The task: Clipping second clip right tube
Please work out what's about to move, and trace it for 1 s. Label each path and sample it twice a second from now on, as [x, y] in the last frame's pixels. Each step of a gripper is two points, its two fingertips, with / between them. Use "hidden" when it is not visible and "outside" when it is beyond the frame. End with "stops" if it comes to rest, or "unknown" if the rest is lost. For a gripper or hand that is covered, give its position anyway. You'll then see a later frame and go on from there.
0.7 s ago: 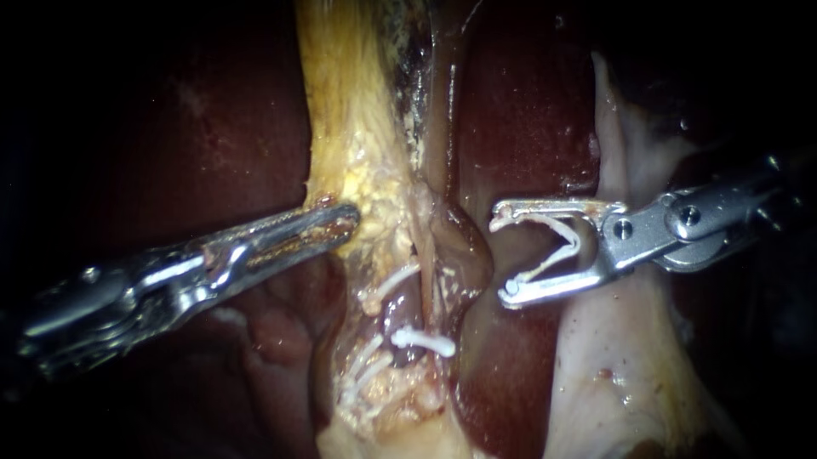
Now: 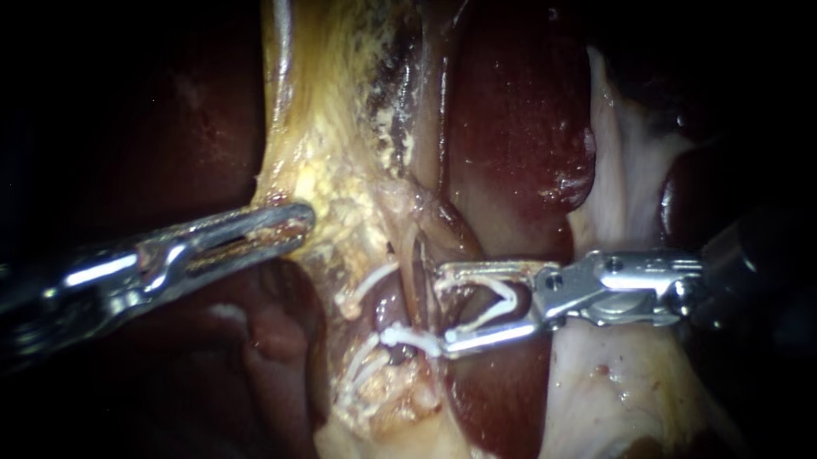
white surgical clip: [476, 303] [423, 309] [412, 310]
right gripper: [438, 273]/[443, 348] [387, 279]/[384, 346] [377, 305]/[377, 321]

